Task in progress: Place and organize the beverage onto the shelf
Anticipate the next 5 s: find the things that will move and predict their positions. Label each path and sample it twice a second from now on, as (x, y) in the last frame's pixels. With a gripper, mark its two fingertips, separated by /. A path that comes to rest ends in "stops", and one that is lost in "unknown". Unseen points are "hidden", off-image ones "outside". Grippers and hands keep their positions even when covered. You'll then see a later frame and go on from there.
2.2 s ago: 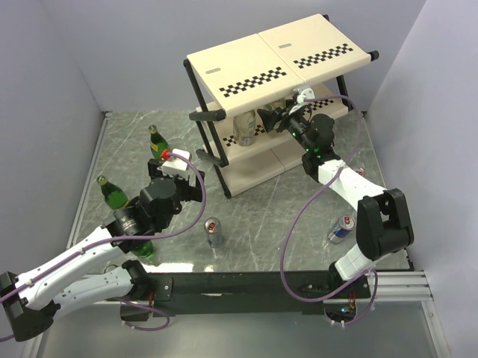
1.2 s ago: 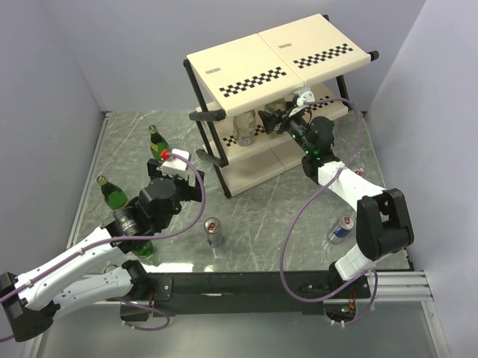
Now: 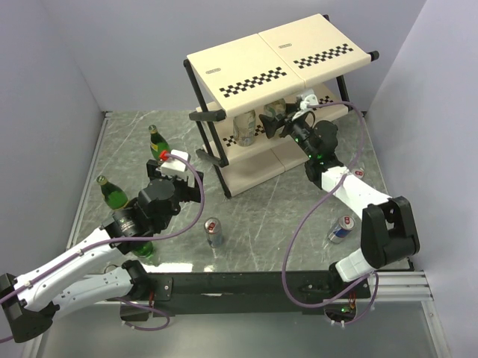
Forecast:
silver and blue drink can: (214, 233) (214, 233) (214, 233) (214, 233) (214, 233) (214, 233) (214, 233) (214, 233) (216, 231) (242, 216) (262, 204)
robot's left gripper: (170, 169)/(200, 176) (170, 169)/(200, 176) (172, 171)/(201, 180) (194, 190)/(218, 201) (200, 209)/(222, 216) (204, 220)/(226, 228) (205, 222)/(224, 229) (202, 223)/(221, 230) (207, 222)/(221, 228) (234, 207)/(248, 213) (252, 196)/(266, 203)
robot's right gripper: (260, 115)/(280, 104) (265, 119)/(286, 107) (269, 134)/(289, 119) (280, 181)/(283, 176) (284, 193)/(287, 188) (283, 196)/(286, 190) (282, 197)/(286, 190) (282, 199)/(286, 191) (280, 207)/(285, 193) (274, 216)/(279, 198) (264, 217)/(272, 196)

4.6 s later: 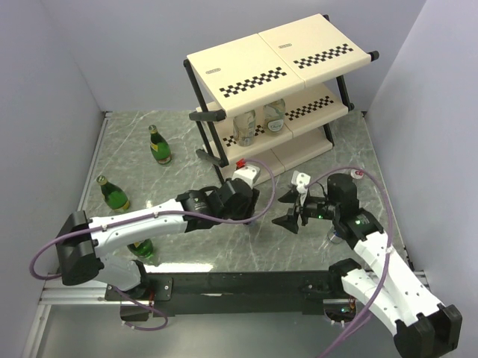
silver and blue drink can: (249, 212) (266, 201) (267, 200) (269, 199) stops
robot's left gripper: (239, 204)/(253, 211) (254, 196)/(268, 202) (256, 196)/(270, 202) (261, 195)/(275, 201) (261, 190)/(274, 196) stops
robot's right gripper: (271, 220)/(278, 200) (263, 215)/(272, 193) (263, 210)/(273, 188) (261, 213)/(271, 191) (261, 213)/(270, 194) (260, 213)/(269, 194) (260, 212)/(268, 193) stops

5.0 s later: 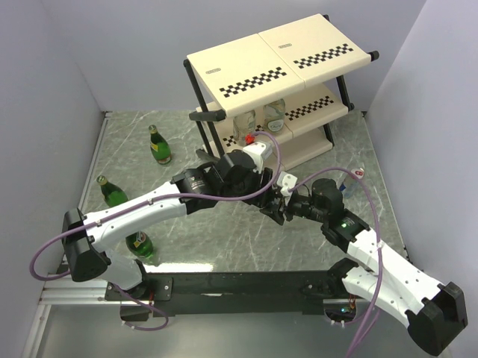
silver and blue drink can: (271, 196) (272, 196) (279, 190) (286, 178) (289, 167) (284, 164) (284, 168) (285, 178) (280, 187) stops
robot's left gripper: (259, 191)/(274, 198) (260, 185)/(279, 194) (232, 178)/(254, 188) (200, 184)/(225, 196) (191, 185)/(216, 198) (189, 186)/(214, 198) (216, 194)/(238, 209) (253, 197)/(271, 215) (267, 191)/(286, 210) (272, 193)/(282, 203) (271, 192)/(281, 203)
robot's right gripper: (260, 209)/(267, 193) (261, 211)/(267, 195) (269, 201)/(278, 189) (281, 176)/(293, 169) (281, 168)/(295, 166) (275, 163)/(288, 162) (271, 167)/(283, 163) (273, 181)/(284, 174) (269, 191)/(278, 184) stops

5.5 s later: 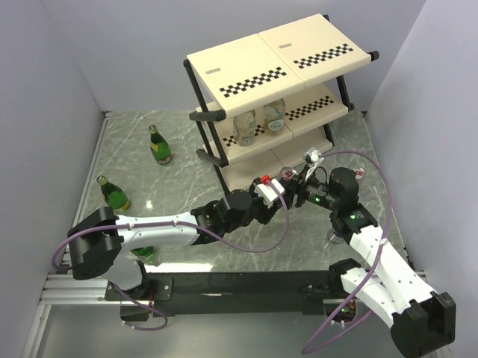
silver and blue drink can: (279, 189) (279, 191) (279, 191) (277, 185) (278, 172) (275, 166) (272, 161) (272, 158) stops
robot's left gripper: (270, 191)/(280, 203) (269, 191)/(278, 204) (264, 188)/(277, 207) (238, 182)/(257, 204) (182, 182)/(209, 199) stops
robot's right gripper: (269, 193)/(278, 185) (269, 194)/(277, 186) (268, 195)/(276, 187) (268, 187)/(278, 179) (269, 173)/(282, 168) (266, 166)/(279, 160) (264, 163)/(277, 159) (265, 159)/(278, 155) (266, 159)/(279, 158) (267, 158)/(280, 156) (266, 155)/(279, 153)

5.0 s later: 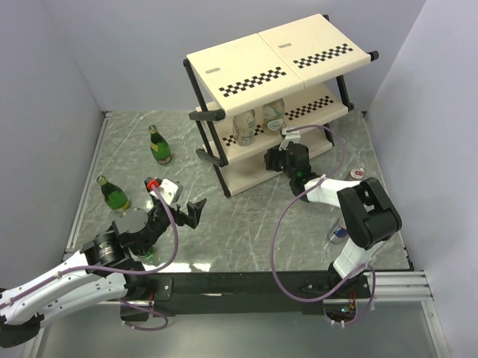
silver and blue drink can: (273, 156) (273, 156) (273, 155) (276, 154) (280, 152) (284, 151) (285, 152) stops
robot's right gripper: (266, 155)/(279, 153) (266, 154)/(279, 152) (266, 154)/(280, 152) (267, 154)/(280, 152) (273, 152)/(287, 151) (278, 151)/(291, 151) (279, 151)/(293, 151) (279, 153)/(293, 153) stops

